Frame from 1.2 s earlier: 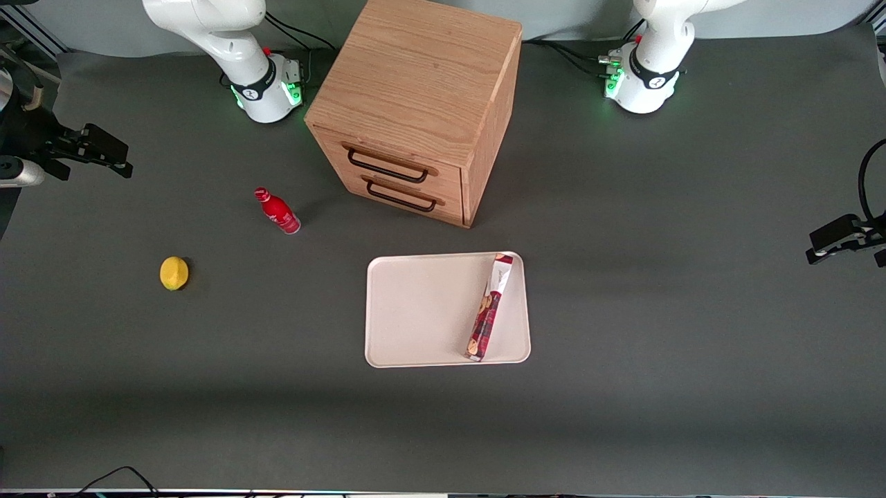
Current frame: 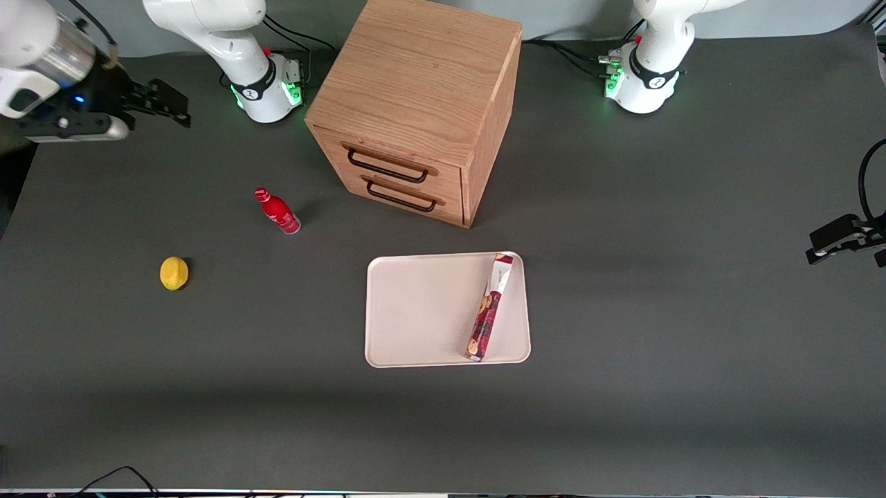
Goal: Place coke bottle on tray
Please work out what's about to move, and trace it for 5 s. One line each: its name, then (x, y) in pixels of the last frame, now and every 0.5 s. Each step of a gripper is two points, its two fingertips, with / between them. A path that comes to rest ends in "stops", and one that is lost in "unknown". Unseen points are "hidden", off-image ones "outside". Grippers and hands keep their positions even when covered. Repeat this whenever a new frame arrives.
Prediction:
red coke bottle: (278, 212) (278, 212) (278, 212) (278, 212) (278, 212) (278, 212) (267, 210) (257, 220) (302, 254) (367, 286) (384, 293)
gripper: (134, 125)/(185, 123) (195, 179)/(237, 180) (234, 194)/(273, 196) (246, 194)/(283, 197) (254, 197)/(280, 198) (261, 198)/(274, 199) (254, 196)/(267, 196) (216, 189)/(231, 189) (281, 244)/(297, 245) (356, 276)/(371, 279) (367, 283)/(381, 286)

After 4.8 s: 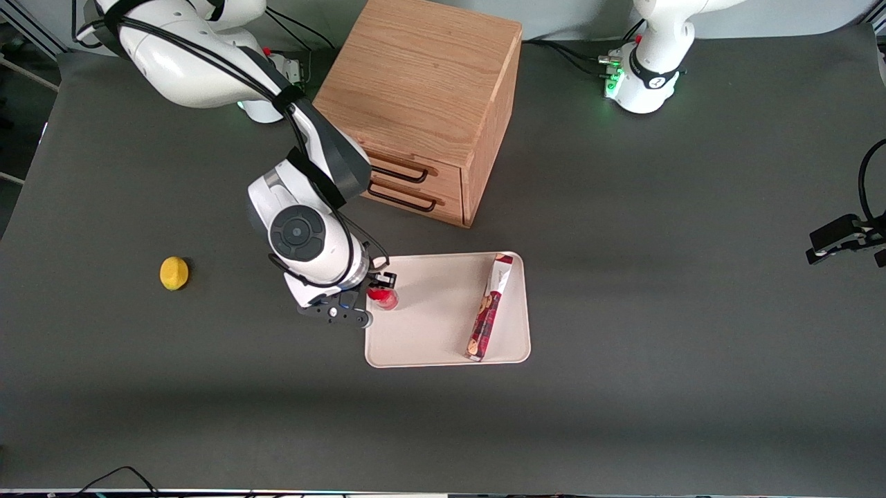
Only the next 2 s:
gripper: (366, 282)/(380, 285) (362, 287)/(384, 291) (279, 274)/(326, 283) (106, 207)/(161, 218) (91, 195)/(140, 205)

